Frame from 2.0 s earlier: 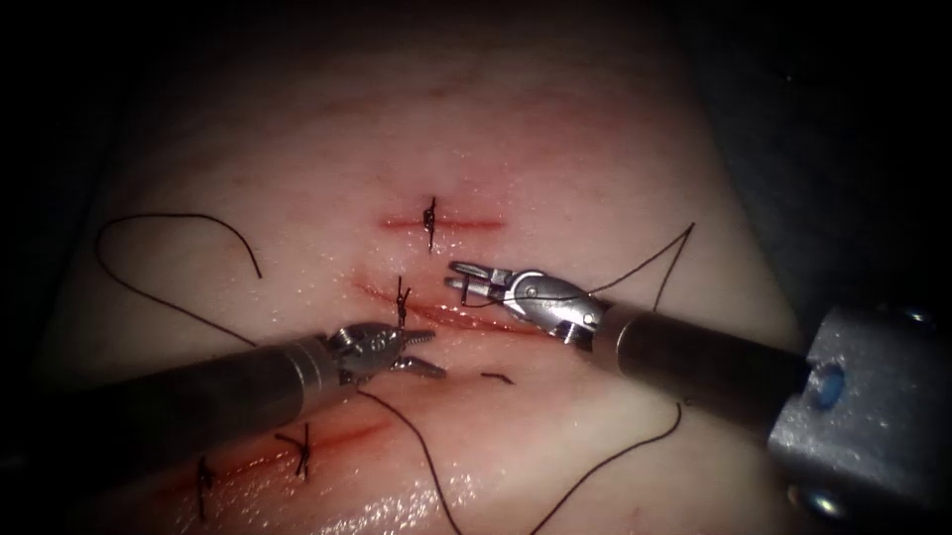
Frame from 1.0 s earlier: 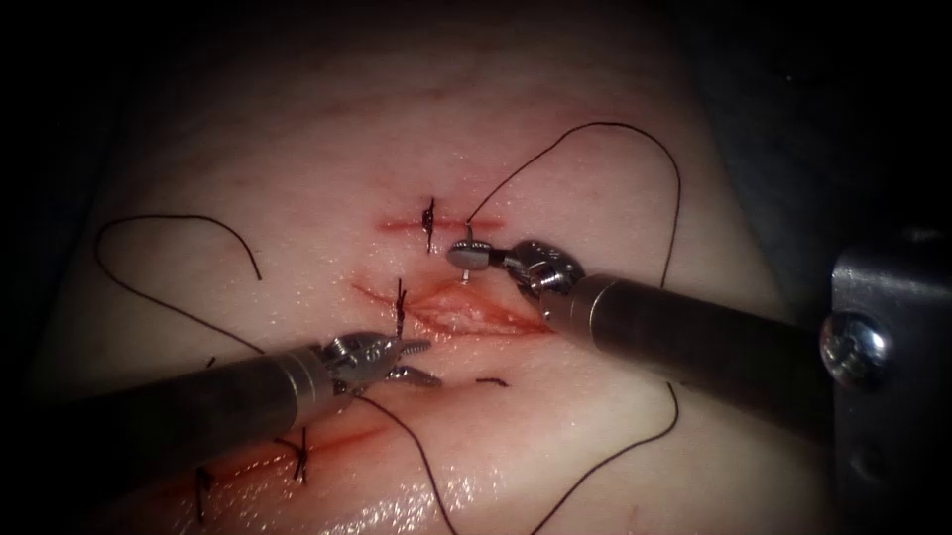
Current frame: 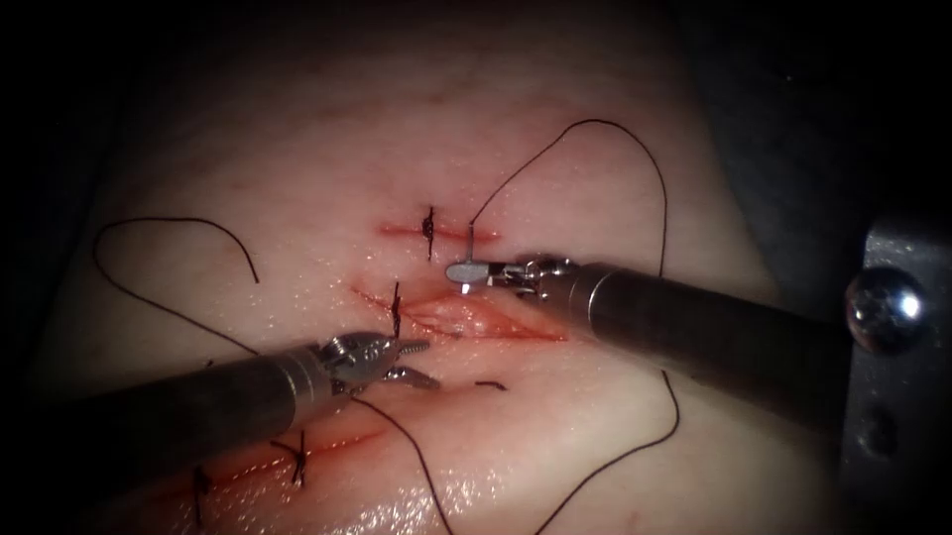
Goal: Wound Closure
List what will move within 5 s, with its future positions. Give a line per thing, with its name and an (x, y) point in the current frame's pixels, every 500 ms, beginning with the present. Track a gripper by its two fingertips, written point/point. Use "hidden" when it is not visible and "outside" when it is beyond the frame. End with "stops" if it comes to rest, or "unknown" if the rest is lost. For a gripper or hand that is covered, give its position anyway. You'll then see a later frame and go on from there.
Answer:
left gripper: (430, 346)/(440, 386) (428, 345)/(438, 385) (425, 343)/(436, 383) (425, 344)/(436, 384) (425, 344)/(436, 386) (425, 345)/(436, 386) (425, 345)/(436, 386) (421, 344)/(424, 377) (427, 339)/(422, 367) (448, 311)/(437, 361) (466, 306)/(455, 354)
right gripper: (449, 267)/(446, 273) (453, 259)/(448, 277) (457, 251)/(449, 281) (456, 245)/(450, 267) (455, 239)/(450, 253) (452, 240)/(449, 247) (443, 269)/(440, 275) (477, 260)/(477, 273) (513, 251)/(516, 269) (507, 257)/(509, 276) (503, 262)/(506, 281)

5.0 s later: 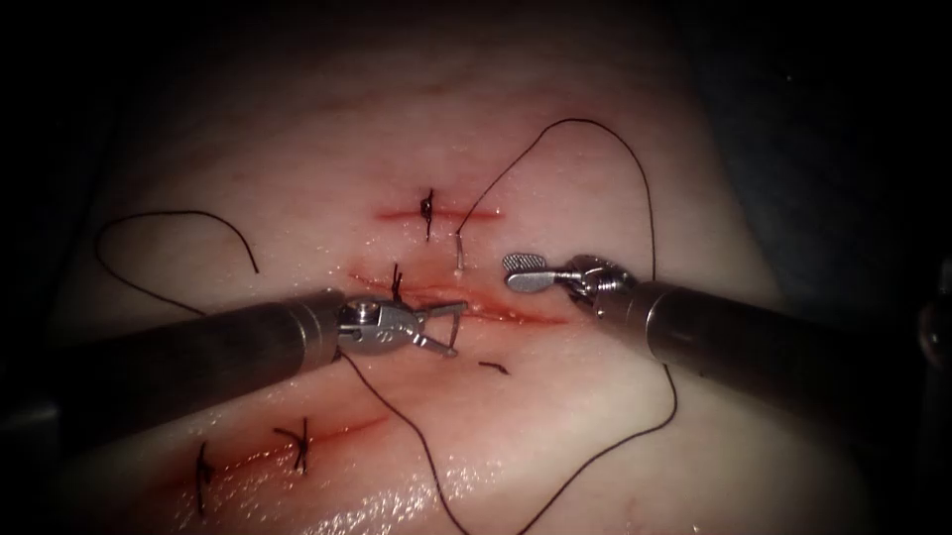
curved suture needle: (458, 293) (458, 285) (460, 308) (463, 342) (454, 346) (452, 235) (452, 203) (456, 190) (472, 240) (469, 250) (466, 260)
black suture thread: (443, 302) (442, 303) (439, 314) (437, 321) (433, 330) (428, 325) (426, 319) (423, 315) (419, 321) stops
left gripper: (466, 306)/(455, 354) (464, 318)/(463, 330) (457, 334)/(452, 346) (460, 369)/(455, 379) (446, 370)/(442, 382) (454, 267)/(452, 284) (457, 238)/(456, 255) (463, 228)/(463, 245) (476, 287)/(475, 302) (478, 298)/(478, 312) (479, 309)/(480, 321)
right gripper: (503, 262)/(506, 281) (503, 262)/(506, 282) (503, 265)/(506, 285) (491, 263)/(495, 305) (494, 269)/(495, 308) (495, 284)/(498, 325) (501, 276)/(504, 311) (506, 265)/(510, 293) (505, 246)/(511, 266) (486, 245)/(490, 264) (467, 244)/(470, 262)

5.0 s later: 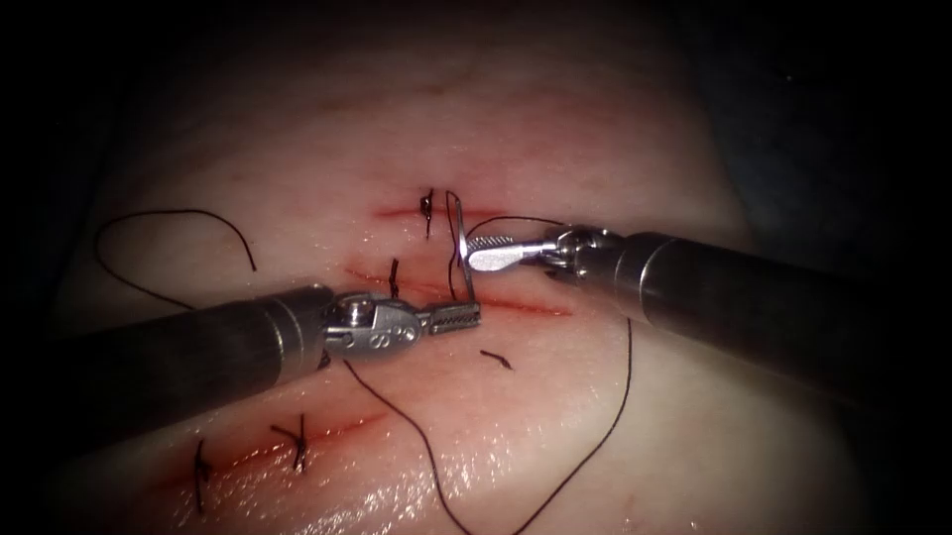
curved suture needle: (466, 260) (467, 262) (467, 268) (474, 271) (482, 272) (483, 269) (483, 267) (480, 273) (478, 279) (473, 277) (464, 273)
left gripper: (479, 309)/(480, 321) (478, 313)/(479, 325) (478, 320)/(479, 333) (479, 323)/(481, 337) (480, 323)/(482, 336) (458, 317)/(458, 328) (437, 309)/(435, 318) (440, 298)/(437, 306) (443, 288)/(439, 293) (441, 301)/(435, 308) (442, 309)/(434, 317)
right gripper: (467, 244)/(470, 262) (469, 251)/(472, 267) (462, 256)/(463, 269) (457, 255)/(457, 264) (459, 251)/(459, 258) (460, 243)/(460, 251) (461, 237)/(459, 246) (459, 240)/(457, 249) (457, 242)/(455, 253) (456, 235)/(453, 246) (452, 232)/(449, 244)

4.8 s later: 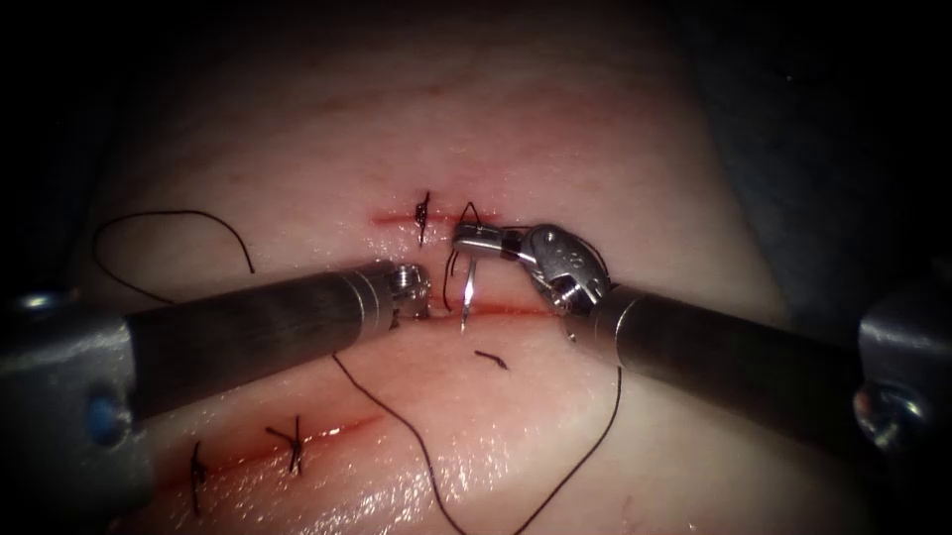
curved suture needle: (470, 275) (463, 273) (460, 281) (452, 291) (448, 286) (449, 276) (452, 270) (456, 267) (455, 268) (452, 270) (444, 275)
left gripper: (440, 309)/(433, 317) (441, 309)/(433, 317) (440, 310)/(432, 317) (439, 310)/(432, 317) (440, 305)/(431, 313) (441, 295)/(437, 322) (443, 327)/(442, 364) (444, 376)/(443, 407) (439, 374)/(438, 402) stops
right gripper: (455, 230)/(452, 242) (456, 226)/(452, 238) (455, 229)/(450, 242) (444, 248)/(439, 262) (437, 251)/(432, 265) (436, 243)/(431, 257) (439, 238)/(435, 250) (443, 235)/(440, 245) (443, 237)/(440, 246) (439, 242)/(436, 251) (427, 247)/(424, 256)

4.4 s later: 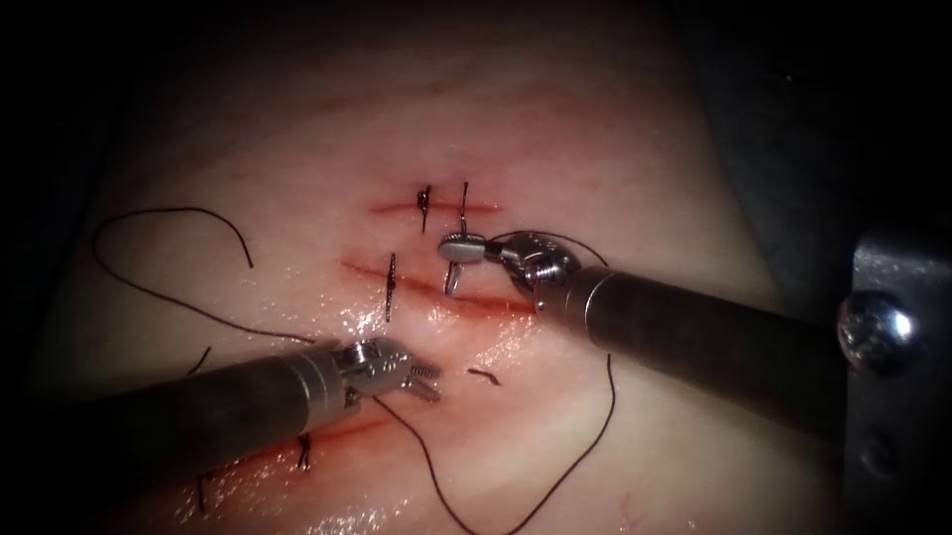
curved suture needle: (454, 269) (446, 274) (438, 279) (434, 285) (438, 293) (441, 300) (442, 298) (439, 282) stops
left gripper: (440, 373)/(439, 400) (437, 378)/(435, 403) (433, 383)/(431, 407) (429, 386)/(425, 408) (422, 386)/(418, 407) (415, 386)/(411, 406) (409, 386)/(404, 405) (404, 385)/(399, 403) stops
right gripper: (442, 241)/(439, 250) (429, 246)/(427, 255) (417, 251)/(415, 260) (414, 259)/(413, 268) (425, 273)/(425, 280) (436, 286)/(437, 293) (444, 283)/(443, 295) (447, 256)/(439, 283) (443, 241)/(432, 273) (437, 235)/(428, 262) (424, 234)/(420, 244)

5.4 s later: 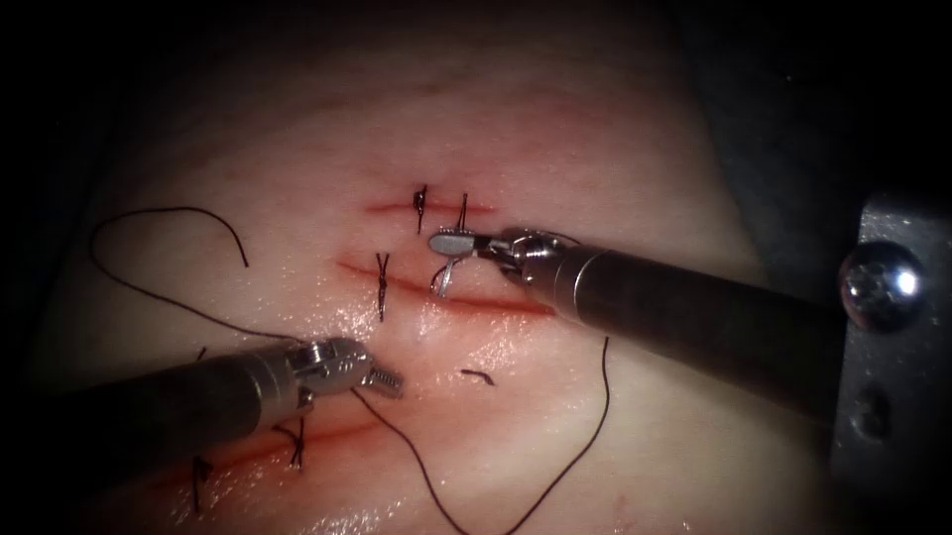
curved suture needle: (445, 278) (436, 296) (434, 305) (439, 298) (445, 291) (447, 295) (449, 299) (442, 317) (427, 345) (413, 370) (404, 392)
left gripper: (403, 380)/(400, 397) (405, 381)/(402, 398) (404, 372)/(401, 393) (398, 346)/(395, 379) (393, 320)/(390, 366) (416, 323)/(413, 356) (440, 327)/(436, 347) (444, 344)/(439, 357) (431, 369)/(425, 380) (414, 393)/(407, 408) (399, 421)/(394, 442)
right gripper: (431, 238)/(428, 244) (420, 261)/(419, 267) (423, 275)/(425, 281) (447, 276)/(453, 281) (472, 276)/(480, 281) (487, 275)/(499, 288) (503, 274)/(518, 296) (489, 295)/(507, 333) (461, 323)/(477, 377) (443, 329)/(453, 387) (436, 319)/(435, 377)

